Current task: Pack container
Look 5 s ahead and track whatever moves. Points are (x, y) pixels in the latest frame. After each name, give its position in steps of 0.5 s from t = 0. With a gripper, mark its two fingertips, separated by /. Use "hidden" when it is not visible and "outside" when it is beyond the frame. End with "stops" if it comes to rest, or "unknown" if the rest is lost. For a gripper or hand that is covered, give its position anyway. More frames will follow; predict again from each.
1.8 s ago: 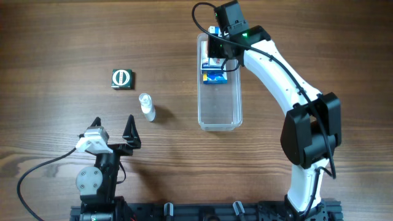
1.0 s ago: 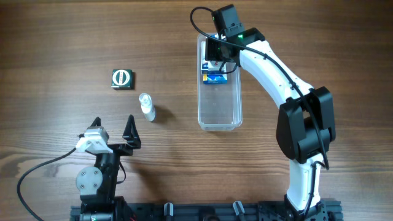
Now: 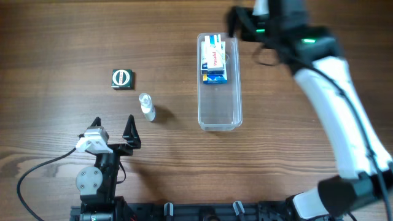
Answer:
robot's left gripper: (100, 118)/(131, 116) (100, 118)/(131, 116) (100, 118)/(130, 116) (100, 118)/(131, 116) (101, 119)/(131, 117) (71, 104)/(110, 97) (82, 65)/(117, 58) (102, 72)/(131, 71) (102, 78)/(130, 80) (108, 80)/(135, 81) (112, 79)/(135, 80)
robot's right gripper: (234, 17)/(268, 20) (342, 46)/(370, 67) (342, 57)/(370, 78) (345, 51)/(372, 72) stops

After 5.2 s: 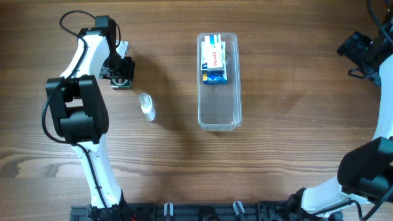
small green box with white circle: (122, 79) (120, 77) hidden hidden (223, 94) stops
robot's left gripper: (115, 79)/(133, 80) (114, 77)/(131, 77) (160, 46)/(183, 51) (216, 82)/(235, 82) (212, 92)/(232, 93) (213, 92)/(233, 94) (204, 80)/(226, 82) (118, 80)/(155, 75) (128, 95)/(162, 92) (131, 103)/(162, 102) (135, 108)/(165, 107)

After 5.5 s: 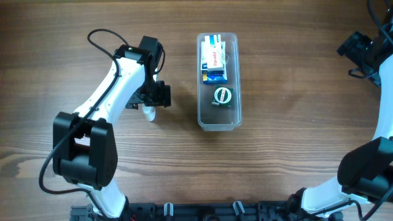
small white bottle with clear cap: (147, 107) (148, 107) (148, 107) (148, 110) (158, 94) (190, 91) (214, 96) (222, 101) (227, 110) (230, 111) (233, 111)
robot's left gripper: (139, 108)/(164, 107) (142, 108)/(159, 107) (143, 108)/(156, 108) (145, 107)/(153, 107) (148, 90)/(156, 90) (194, 89)/(203, 89) (213, 90)/(223, 90) (219, 100)/(229, 100) (223, 110)/(234, 110) (223, 108)/(237, 109) (216, 92)/(249, 95)

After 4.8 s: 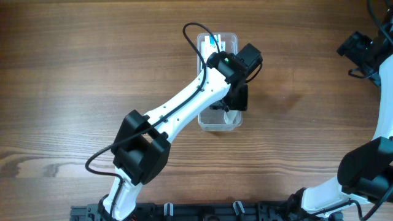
robot's left gripper: (221, 106)/(240, 108) (192, 91)/(231, 94) (167, 138)/(211, 159) (173, 140)/(215, 165) (194, 111)/(226, 138) (138, 113)/(167, 125) (126, 117)/(157, 129) (122, 115)/(153, 126) stops
robot's right gripper: (345, 51)/(372, 72) (345, 51)/(372, 72) (345, 51)/(372, 72) (345, 51)/(372, 72) (346, 51)/(373, 72) (345, 51)/(373, 72) (345, 51)/(373, 72) (345, 51)/(373, 72) (345, 51)/(373, 72) (345, 51)/(373, 72) (320, 32)/(359, 48)

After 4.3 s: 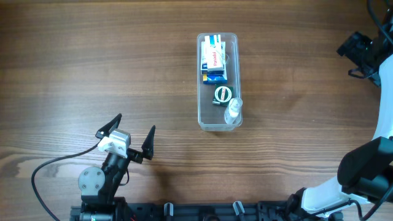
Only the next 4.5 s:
robot's right gripper: (345, 51)/(373, 72) (340, 30)/(374, 51) (316, 65)/(353, 76) (287, 105)/(318, 103) (281, 110)/(314, 104) (274, 113)/(305, 106) (268, 117)/(300, 110) stops

